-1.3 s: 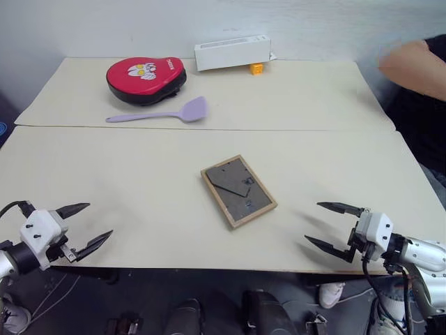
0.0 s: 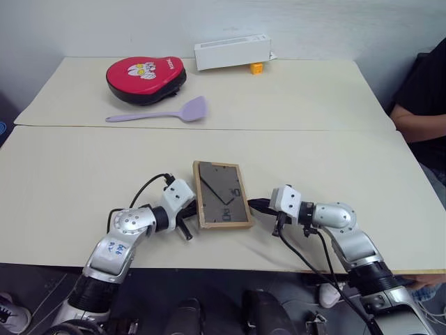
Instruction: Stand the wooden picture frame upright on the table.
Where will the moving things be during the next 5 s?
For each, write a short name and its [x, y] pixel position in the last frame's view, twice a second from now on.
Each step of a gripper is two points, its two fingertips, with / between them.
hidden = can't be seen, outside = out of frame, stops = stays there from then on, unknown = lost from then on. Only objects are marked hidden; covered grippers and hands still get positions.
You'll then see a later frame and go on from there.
wooden picture frame: [222, 195] [221, 198] [220, 198] [219, 198] [218, 197] [214, 192] [211, 185] [212, 185] [211, 185] [209, 187] [206, 187]
left gripper: [203, 205]/[203, 208] [194, 205]/[195, 207] [194, 204]/[194, 208] [200, 204]/[198, 209] [205, 204]/[201, 211] [208, 208]/[204, 211] [203, 211]/[199, 211] [204, 213]/[201, 212] [205, 213]/[201, 212] [202, 213]/[198, 214] [197, 206]/[194, 210]
right gripper: [247, 201]/[247, 204] [247, 202]/[247, 204] [246, 206]/[246, 208] [244, 210]/[244, 212] [243, 215]/[243, 217] [235, 202]/[235, 213] [225, 177]/[224, 205] [214, 176]/[212, 202] [213, 178]/[213, 206] [228, 174]/[226, 205] [246, 167]/[246, 196]

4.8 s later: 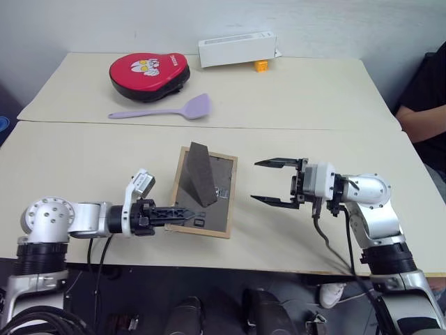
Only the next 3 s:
wooden picture frame: [204, 191] [207, 190] [208, 190] [209, 186] [225, 173] [249, 155] [274, 137]
left gripper: [196, 214]/[193, 218] [200, 208]/[196, 212] [202, 209]/[198, 213] [190, 199]/[187, 207] [177, 190]/[178, 204] [168, 183]/[176, 206] [160, 177]/[174, 207]
right gripper: [254, 164]/[250, 196] [236, 170]/[236, 190] [229, 170]/[229, 184] [232, 170]/[231, 183] [243, 170]/[243, 178] [257, 168]/[260, 170] [272, 165]/[277, 163]

